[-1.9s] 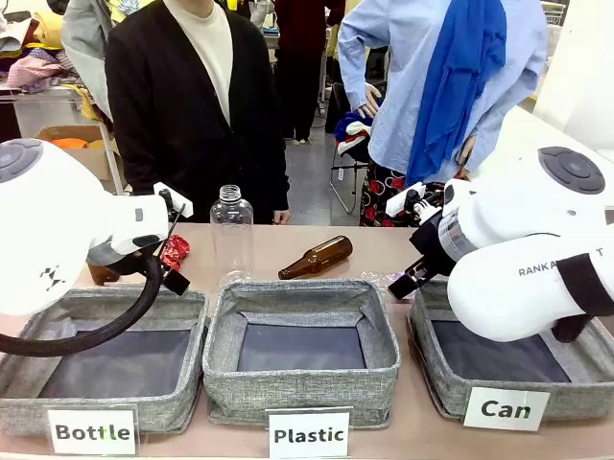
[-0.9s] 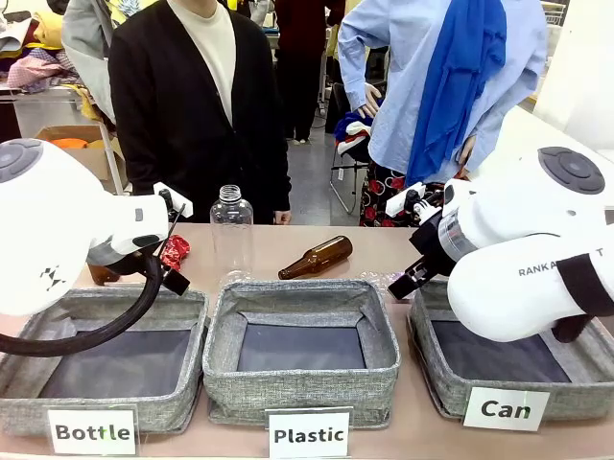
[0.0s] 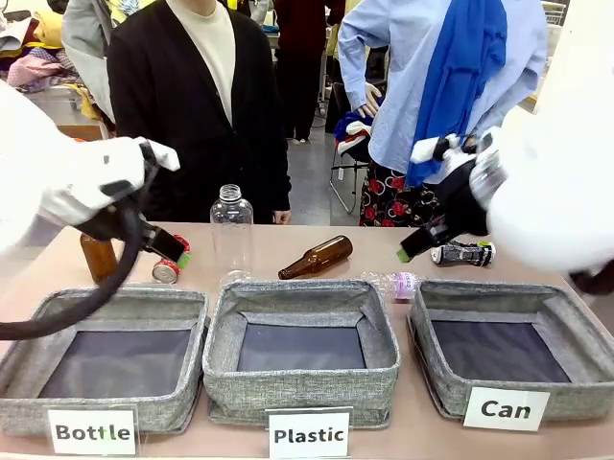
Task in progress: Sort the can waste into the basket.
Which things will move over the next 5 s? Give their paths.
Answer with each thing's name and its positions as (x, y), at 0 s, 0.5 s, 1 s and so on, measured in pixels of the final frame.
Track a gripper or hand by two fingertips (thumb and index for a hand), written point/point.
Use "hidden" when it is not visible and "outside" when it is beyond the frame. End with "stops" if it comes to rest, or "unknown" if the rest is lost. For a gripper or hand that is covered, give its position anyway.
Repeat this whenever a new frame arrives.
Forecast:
small water bottle with pink label: (396, 286) (396, 286) (396, 286) (396, 286) (396, 286) (396, 286) (396, 286) (396, 285) (396, 284) (390, 279) (363, 258)
hand on the left: outside outside outside outside outside outside outside outside outside (367, 261)/(379, 272) (340, 227)/(339, 259)
hand on the right: (276, 222)/(282, 226) (276, 222)/(282, 226) (277, 222)/(283, 226) (278, 221)/(284, 225) (277, 221)/(283, 225) (279, 222)/(284, 226) (280, 222)/(286, 226) outside outside outside (289, 222)/(293, 226)
robot's left gripper: (185, 264)/(149, 246) (67, 211)/(49, 204) outside outside outside outside (88, 238)/(55, 253) (92, 234)/(60, 250) (137, 208)/(101, 212) (167, 211)/(131, 217) (142, 215)/(113, 223)
robot's right gripper: (438, 241)/(401, 256) (513, 242)/(480, 231) outside outside outside stops

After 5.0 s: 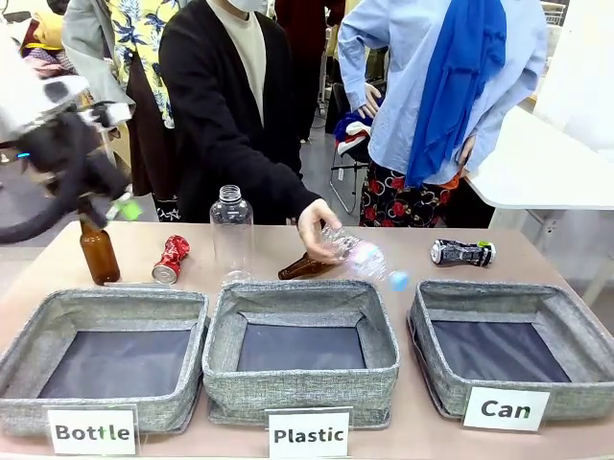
crushed red can: (171, 259) (171, 259) (171, 259) (171, 259) (171, 259) (171, 259) (171, 259) (169, 259) (151, 211) (89, 221) (5, 263)
small water bottle with pink label: (363, 258) (332, 318) (348, 337) (332, 340) (333, 340) (340, 340) stops
hand on the left: (340, 227)/(339, 259) (338, 268)/(321, 280) (326, 201)/(323, 211) outside outside outside outside outside outside (197, 194)/(191, 204) (129, 171)/(123, 182)
hand on the right: (289, 222)/(293, 226) outside (287, 220)/(292, 225) (275, 222)/(280, 226) (267, 222)/(272, 226) (274, 222)/(278, 226) (270, 223)/(274, 227) (281, 222)/(287, 226) stops
robot's left gripper: (142, 215)/(113, 223) (18, 269)/(4, 279) (116, 227)/(89, 236) (164, 215)/(128, 222) (185, 241)/(147, 247) (197, 257)/(160, 263) (178, 272)/(174, 272) (179, 268)/(173, 268) (160, 233)/(160, 233) (99, 261)/(99, 261) (3, 314)/(3, 314)

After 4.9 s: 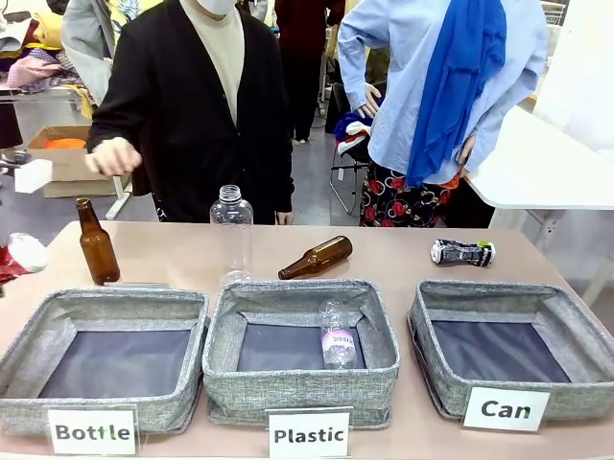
crushed red can: (0, 263) (25, 265) (208, 218) (309, 219) (399, 225) (449, 248) (498, 271) (490, 303) (485, 323) (482, 334) (482, 334)
brown glass bottle: (98, 245) (98, 245) (99, 223) (106, 270) (115, 312) (126, 335) (138, 357) (166, 357) (164, 357) (160, 357) (157, 356)
hand on the left: (138, 159)/(129, 170) (92, 219)/(103, 231) (97, 194)/(106, 203) (102, 248)/(112, 256) (106, 287)/(117, 293) (106, 260)/(115, 269) (106, 233)/(113, 244) outside outside outside (237, 175)/(243, 186)
hand on the right: (279, 222)/(285, 226) (279, 222)/(285, 226) (278, 223)/(284, 227) (274, 223)/(280, 227) (270, 222)/(276, 226) (265, 222)/(270, 226) (259, 221)/(264, 225) (259, 221)/(264, 225) (266, 222)/(272, 226) (270, 222)/(276, 226) (293, 215)/(299, 219)
robot's left gripper: (2, 314)/(2, 314) (25, 313)/(25, 313) (205, 250)/(205, 250) (400, 250)/(400, 250) (405, 243)/(405, 243) (498, 263)/(498, 263) (507, 304)/(500, 271) (513, 305)/(505, 265) (497, 297)/(490, 256) (390, 276)/(379, 239) (202, 233)/(180, 218)
robot's right gripper: outside outside outside outside outside outside outside outside outside (577, 277)/(564, 231) (493, 252)/(489, 205)

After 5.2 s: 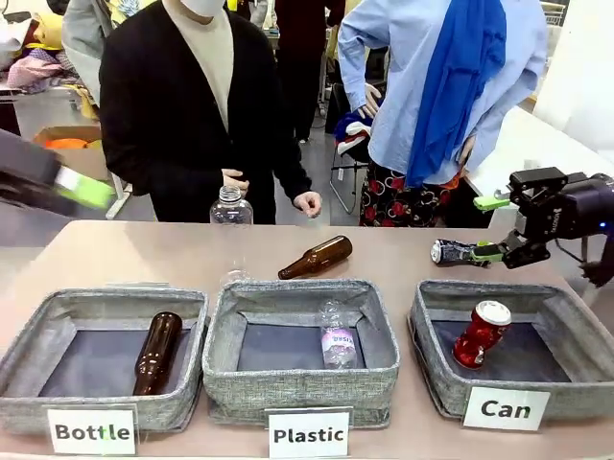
brown glass bottle: (319, 258) (319, 258) (308, 245) (270, 208) (208, 209) (143, 246) (124, 314) (125, 352) (135, 350) stops
hand on the left: (242, 173)/(248, 185) (241, 173)/(247, 186) (247, 182)/(251, 193) (254, 177)/(256, 196) (222, 193)/(207, 216) (162, 226)/(125, 247) (145, 291)/(103, 317) (126, 329)/(98, 353) (175, 203)/(171, 215) (223, 183)/(225, 195) (223, 185)/(225, 196)
hand on the right: (308, 211)/(315, 215) (319, 240)/(332, 239) (306, 232)/(324, 243) (275, 195)/(285, 211) (256, 175)/(258, 190) (253, 179)/(252, 193) (253, 180)/(254, 193) (250, 180)/(252, 195) (238, 184)/(242, 197) (223, 186)/(230, 199) (225, 186)/(231, 199)
robot's left gripper: (110, 204)/(89, 211) outside (20, 231)/(26, 262) (5, 215)/(10, 248) (6, 216)/(11, 249) (6, 217)/(11, 250) outside outside outside outside (2, 276)/(29, 318)
robot's right gripper: (475, 254)/(476, 206) (490, 250)/(502, 199) (482, 254)/(494, 203) (482, 254)/(494, 203) (482, 254)/(494, 203) (488, 231)/(481, 195) (497, 221)/(471, 213) (498, 218)/(473, 227) (500, 218)/(475, 227) (464, 225)/(462, 242) (462, 236)/(469, 255)

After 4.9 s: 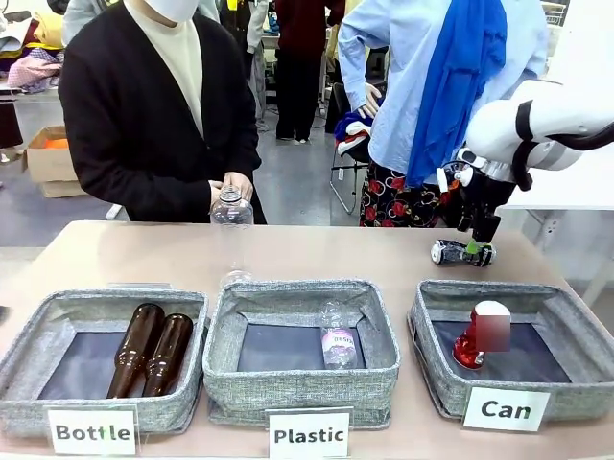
crushed black can: (462, 253) (462, 253) (462, 253) (466, 250) (473, 228) (500, 216) (529, 251) (529, 290) (522, 327) (519, 341) (518, 339)
large clear plastic bottle: (232, 239) (232, 239) (232, 239) (233, 234) (235, 212) (267, 248) (289, 326) (292, 341) stops
hand on the left: (224, 184)/(225, 195) (222, 189)/(225, 199) (216, 207)/(200, 202) (246, 231)/(218, 253) (251, 224)/(226, 243) (269, 257)/(240, 284) (277, 298)/(263, 328) (263, 263)/(257, 286) (243, 209)/(243, 223) (236, 187)/(239, 197) (236, 188)/(239, 198)
hand on the right: (225, 186)/(231, 199) (224, 187)/(231, 199) (230, 185)/(240, 201) (237, 186)/(246, 200) (239, 187)/(250, 201) (241, 188)/(250, 204) (243, 188)/(250, 205) (233, 185)/(240, 203) (220, 182)/(226, 200) (215, 180)/(221, 197) (215, 179)/(221, 197)
robot's left gripper: outside/(7, 316) (5, 274)/(31, 315) outside/(27, 313) stops
robot's right gripper: (462, 234)/(469, 253) (459, 242)/(466, 262) (457, 254)/(463, 269) (458, 261)/(461, 267) (463, 250)/(463, 250) (490, 231)/(490, 231) (516, 282)/(516, 282) (515, 272)/(530, 290) (514, 269)/(533, 291) (511, 268)/(531, 290) (465, 240)/(465, 241)

